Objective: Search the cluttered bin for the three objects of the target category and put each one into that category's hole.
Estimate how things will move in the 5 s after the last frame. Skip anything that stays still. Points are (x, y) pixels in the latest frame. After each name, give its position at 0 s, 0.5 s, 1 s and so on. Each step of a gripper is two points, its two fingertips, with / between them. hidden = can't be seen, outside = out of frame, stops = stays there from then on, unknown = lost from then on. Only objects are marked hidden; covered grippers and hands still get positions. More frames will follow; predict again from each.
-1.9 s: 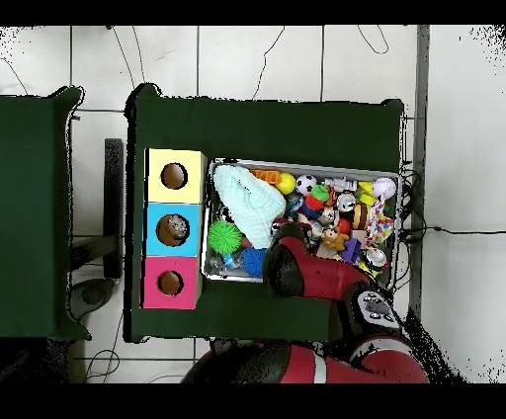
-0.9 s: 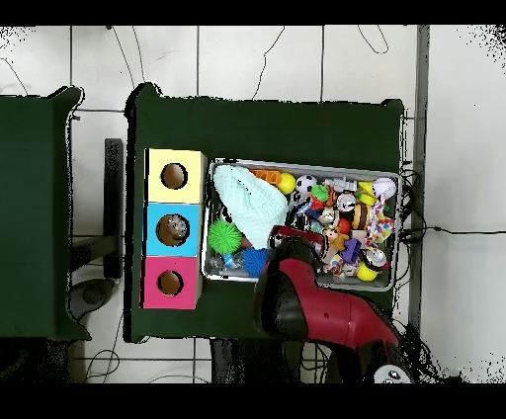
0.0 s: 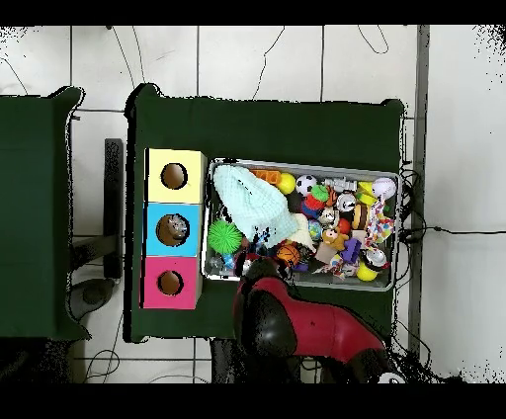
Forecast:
crumpled clear plastic bottle: (263, 240) (235, 251) (216, 259) (192, 267) (173, 277) (170, 284) (175, 285) (175, 285) (172, 278) (176, 269) (174, 266)
gripper: (259, 246)/(263, 247) (230, 258)/(234, 258) (213, 265)/(217, 265) (194, 270)/(198, 271) (170, 284)/(174, 284) (170, 293)/(174, 293) (175, 292)/(179, 292) (174, 292)/(178, 292) (174, 284)/(178, 284) (178, 273)/(181, 273) (174, 273)/(178, 273)

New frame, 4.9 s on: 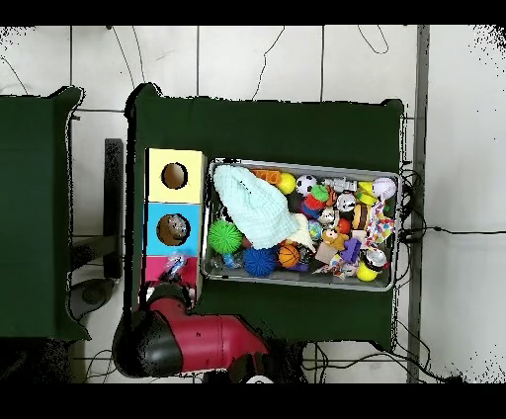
crumpled clear plastic bottle: (174, 267) (172, 259) (172, 257) (172, 256) (173, 252) (171, 233) (169, 227) stops
gripper: (175, 274)/(178, 274) (174, 267)/(177, 267) (174, 265)/(177, 265) (174, 265)/(177, 265) (173, 261)/(177, 261) (171, 242)/(175, 242) (170, 233)/(174, 233) stops

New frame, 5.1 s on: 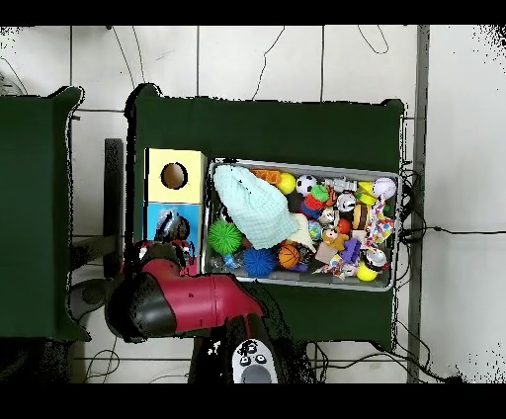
crumpled clear plastic bottle: (167, 225) (164, 224) (161, 224) (163, 230) (165, 236) (167, 238) (169, 239) (170, 237) (172, 232) stops
gripper: (170, 232)/(173, 232) (167, 230)/(171, 230) (163, 231)/(167, 231) (165, 238)/(169, 238) (168, 247)/(172, 247) (170, 247)/(173, 247) (173, 248)/(176, 247) (173, 248)/(177, 248) (168, 255)/(185, 254) (170, 258)/(187, 257) (177, 261)/(194, 261)

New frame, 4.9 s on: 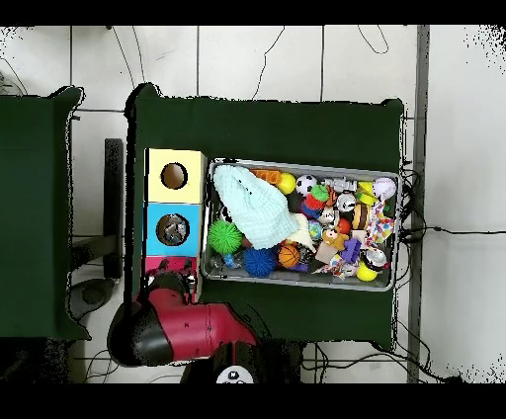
gripper: (174, 261)/(191, 260) (203, 260)/(221, 261) (221, 258)/(238, 261) (220, 266)/(236, 269) (219, 275)/(235, 277) (225, 284)/(241, 285) (231, 284)/(247, 285) (228, 284)/(243, 285) (225, 287)/(240, 288) (226, 284)/(241, 285) (229, 271)/(244, 272)

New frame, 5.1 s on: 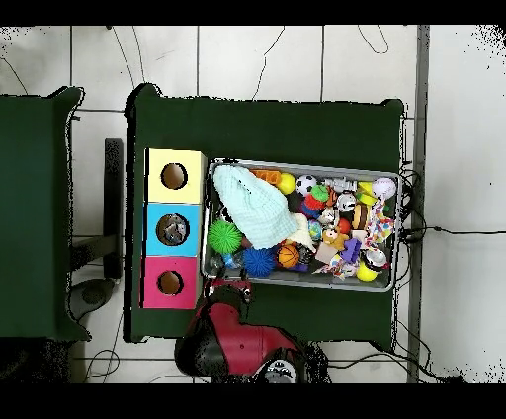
gripper: (231, 269)/(246, 270) (233, 264)/(248, 265) (228, 265)/(244, 266) (215, 270)/(231, 270) (219, 270)/(234, 271) (229, 270)/(244, 272) (226, 270)/(241, 272) (224, 271)/(239, 272) (222, 271)/(236, 272) stops

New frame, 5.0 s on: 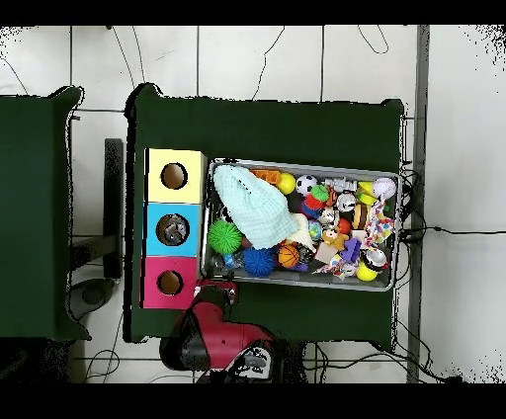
gripper: (218, 271)/(233, 272) (223, 270)/(238, 272) (225, 268)/(240, 270) (225, 267)/(239, 269) (224, 266)/(239, 268) (223, 264)/(238, 267) (225, 261)/(239, 265) (225, 260)/(239, 265) (223, 260)/(237, 265) (229, 263)/(231, 263) (231, 264)/(231, 264)

